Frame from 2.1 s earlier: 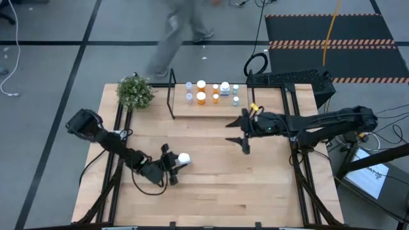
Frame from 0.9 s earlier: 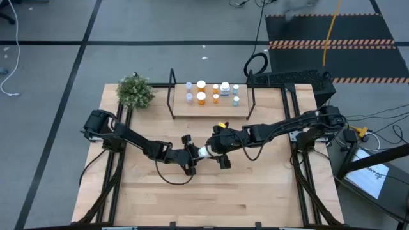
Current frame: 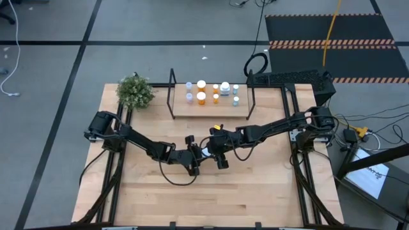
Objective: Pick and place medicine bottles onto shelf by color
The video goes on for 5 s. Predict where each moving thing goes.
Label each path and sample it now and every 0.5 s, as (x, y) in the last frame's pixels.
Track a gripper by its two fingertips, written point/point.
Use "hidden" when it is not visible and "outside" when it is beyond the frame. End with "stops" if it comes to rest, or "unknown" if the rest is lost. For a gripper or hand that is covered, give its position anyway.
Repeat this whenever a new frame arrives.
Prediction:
white medicine bottle: (207, 152) (213, 148) (223, 117) (227, 101) stops
robot's right gripper: (206, 157)/(205, 149) (212, 153)/(210, 146) (222, 120)/(221, 112) (225, 101)/(225, 93) stops

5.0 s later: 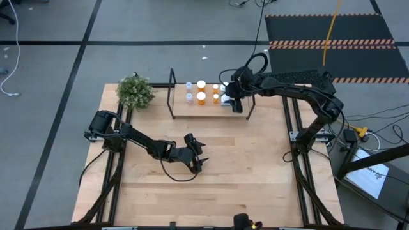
robot's left gripper: (205, 145)/(209, 158) (206, 146)/(209, 158) (206, 146)/(209, 159) (206, 147)/(209, 159) (206, 147)/(209, 159) (201, 135)/(205, 149) (187, 127)/(189, 134) (188, 146)/(188, 147) (185, 144)/(185, 145) stops
robot's right gripper: (224, 102)/(224, 94) (224, 102)/(224, 94) (223, 104)/(223, 96) (223, 104)/(223, 94) (223, 100)/(223, 90) (230, 108)/(231, 99) (242, 125)/(242, 123) (246, 134)/(246, 133) (246, 139)/(246, 138) (248, 137)/(248, 136) (254, 134)/(254, 134)

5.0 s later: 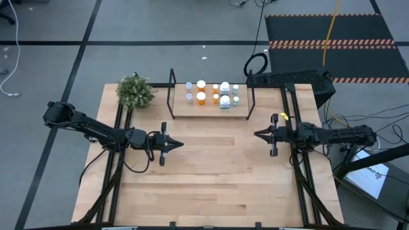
robot's left gripper: (184, 145)/(184, 145) (184, 145)/(184, 145) (183, 145)/(183, 145) (172, 137)/(172, 137) (169, 138)/(169, 138) (164, 138)/(164, 139) (160, 139)/(160, 140) stops

